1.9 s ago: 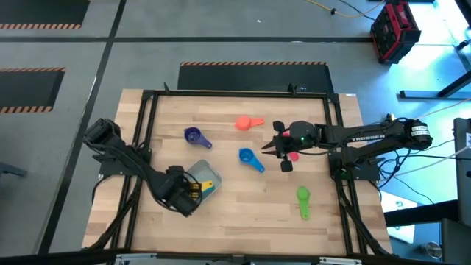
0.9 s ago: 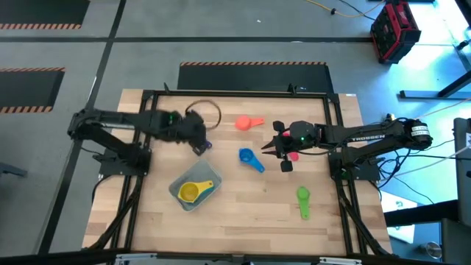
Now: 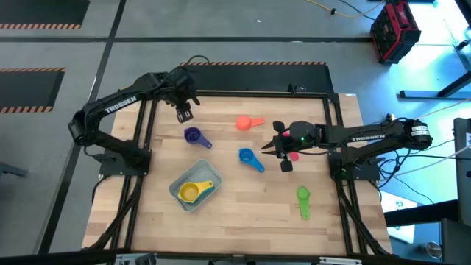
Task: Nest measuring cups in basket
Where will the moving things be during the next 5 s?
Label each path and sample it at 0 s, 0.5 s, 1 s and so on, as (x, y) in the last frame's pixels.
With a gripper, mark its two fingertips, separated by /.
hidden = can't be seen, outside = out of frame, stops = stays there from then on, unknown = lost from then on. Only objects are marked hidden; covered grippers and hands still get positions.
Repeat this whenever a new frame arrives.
purple measuring cup: (197, 137) (197, 137) (197, 137) (197, 137) (197, 136) (198, 135) (200, 132) (208, 117) (219, 140) (210, 169) (206, 176)
robot's left gripper: (187, 100)/(189, 106) (187, 109)/(189, 116) (191, 121)/(192, 127) (192, 126)/(193, 132) (191, 127)/(193, 132) (192, 128)/(193, 131) (195, 123)/(196, 124) (201, 111)/(202, 111) (209, 137)/(210, 137) (197, 167)/(198, 167) (184, 189)/(185, 189)

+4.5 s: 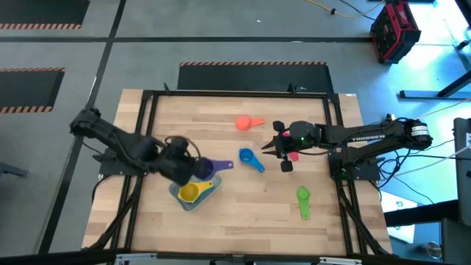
purple measuring cup: (210, 169) (206, 176) (202, 184) (198, 191) (197, 192) stops
robot's left gripper: (197, 167)/(198, 167) (184, 189)/(185, 189) (181, 188)/(182, 188) (181, 188)/(183, 189) (179, 191)/(185, 191) (179, 188)/(186, 189) (182, 178)/(188, 182) (188, 177)/(192, 182) (188, 179)/(191, 185) (190, 184)/(192, 188) (192, 186)/(192, 186)

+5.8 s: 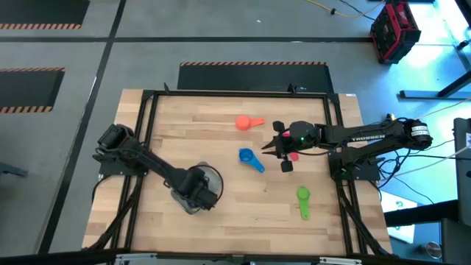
robot's left gripper: (189, 194)/(189, 194) (189, 195)/(189, 195) (186, 197)/(188, 198) (184, 197)/(190, 198) (193, 180)/(198, 182) (200, 157)/(204, 161) (201, 148)/(205, 152) (201, 146)/(205, 151) (203, 140)/(205, 145) (218, 134)/(219, 139) (218, 129)/(219, 134)
robot's right gripper: (262, 153)/(262, 149) (262, 153)/(262, 149) (262, 153)/(262, 149) (262, 153)/(262, 149) (261, 141)/(260, 137) (266, 114)/(268, 111) (272, 103)/(274, 100) (274, 101)/(275, 98) (272, 105)/(274, 103) (274, 112)/(276, 111) (268, 118)/(269, 117)

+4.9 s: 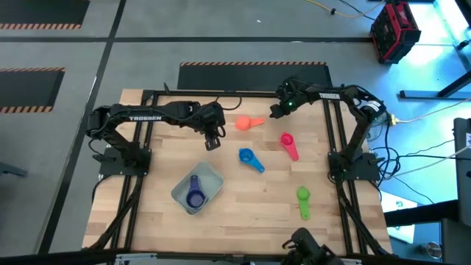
orange measuring cup: (248, 123) (248, 123) (248, 123) (246, 123) (244, 124) (245, 126) (246, 127) (245, 127) (243, 125) (240, 128) (231, 137)
robot's left gripper: (218, 129)/(219, 134) (218, 129)/(219, 134) (218, 129)/(220, 134) (218, 129)/(220, 134) (219, 130)/(220, 135) (218, 130)/(220, 135) (218, 130)/(220, 135) (218, 130)/(220, 135) (217, 131)/(218, 136) (213, 129)/(214, 133) (207, 133)/(208, 136)
robot's right gripper: (270, 118)/(271, 117) (265, 119)/(266, 119) (264, 120)/(265, 119) (261, 121)/(263, 121) (259, 121)/(261, 121) (260, 121)/(261, 121) (261, 120)/(261, 120) (259, 119)/(259, 119) (257, 114)/(257, 114) (250, 113)/(250, 113) (237, 119)/(237, 119)

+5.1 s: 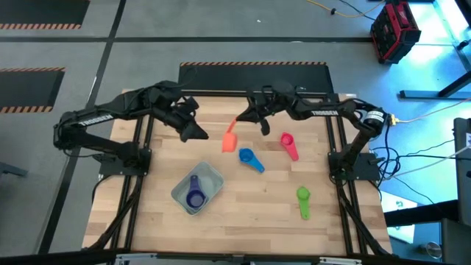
orange measuring cup: (230, 139) (224, 134) (223, 125) (221, 121) (220, 121) (219, 121) (207, 140) (193, 181) (189, 199) (190, 197) hidden
robot's left gripper: (208, 135)/(209, 137) (212, 133)/(213, 136) (216, 129)/(216, 131) (217, 127)/(217, 130) (217, 126)/(218, 128) (217, 128)/(217, 128) (213, 137)/(213, 137) (200, 187)/(200, 187) (196, 207)/(196, 207) (198, 199)/(198, 199) (197, 202)/(197, 202)
robot's right gripper: (236, 119)/(236, 119) (233, 113)/(233, 113) (232, 104)/(232, 104) (230, 99)/(230, 99) (230, 99)/(230, 99) (230, 101)/(230, 99) (248, 111)/(243, 104) (263, 103)/(257, 98) (261, 106)/(256, 101) stops

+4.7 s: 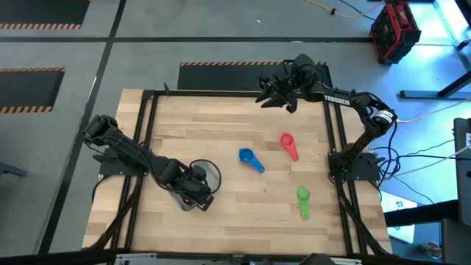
robot's left gripper: (198, 198)/(199, 198) (195, 207)/(195, 207) (191, 210)/(193, 212) (191, 206)/(195, 211) (212, 179)/(214, 185) (233, 153)/(233, 159) (242, 140)/(241, 146) stops
robot's right gripper: (261, 106)/(256, 102) (261, 107)/(256, 102) (261, 107)/(256, 103) (261, 108)/(256, 103) (271, 111)/(265, 107) (284, 124)/(281, 118) (285, 141)/(284, 135) (272, 146)/(273, 141) (264, 157)/(265, 153) (260, 162)/(261, 157) (257, 167)/(257, 163)

